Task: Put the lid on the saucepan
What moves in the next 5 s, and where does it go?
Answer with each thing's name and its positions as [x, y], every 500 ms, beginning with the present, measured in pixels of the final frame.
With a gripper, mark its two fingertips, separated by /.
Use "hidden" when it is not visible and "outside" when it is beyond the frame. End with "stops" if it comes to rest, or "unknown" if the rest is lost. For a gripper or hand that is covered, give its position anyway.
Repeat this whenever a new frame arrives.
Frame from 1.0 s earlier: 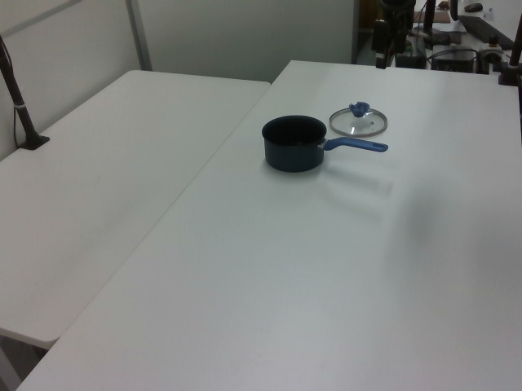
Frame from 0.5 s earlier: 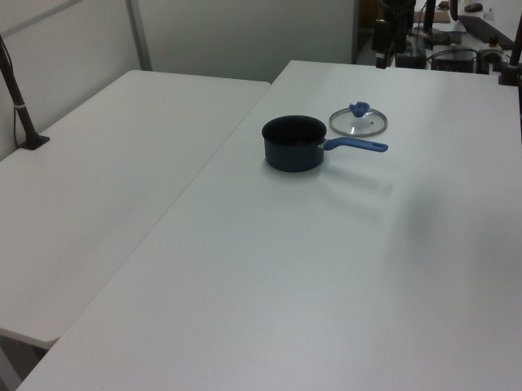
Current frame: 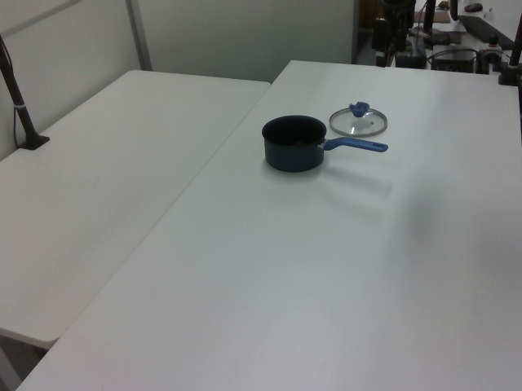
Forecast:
glass lid with blue knob: [358, 121] [358, 121] [358, 121] [358, 121] [358, 121] [358, 121] [360, 119] [361, 113] [363, 89] [350, 80] [312, 97]
gripper: [399, 52]/[382, 67] [385, 56]/[364, 69] [386, 68]/[361, 76] [379, 92]/[353, 96] [374, 104]/[349, 108] [372, 106]/[346, 110] [367, 107]/[350, 110] [368, 102]/[350, 105] [382, 66]/[363, 69] [360, 66]/[341, 68] [321, 83]/[300, 85]

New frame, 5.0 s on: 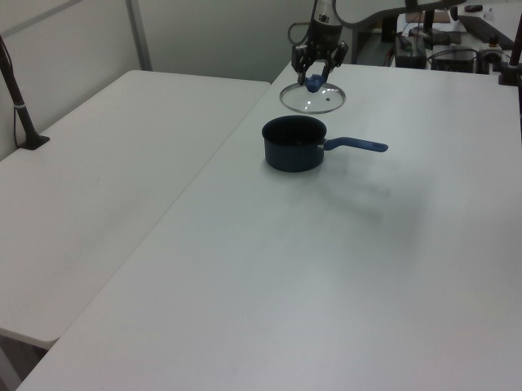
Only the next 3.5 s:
glass lid with blue knob: [312, 96] [302, 113] [297, 124] [294, 128] stops
gripper: [322, 82]/[301, 85] [310, 99]/[290, 102] [304, 113]/[284, 117] [301, 114]/[281, 117] [301, 113]/[281, 117] [305, 110]/[277, 115] [329, 76]/[300, 83] [381, 54]/[362, 66]

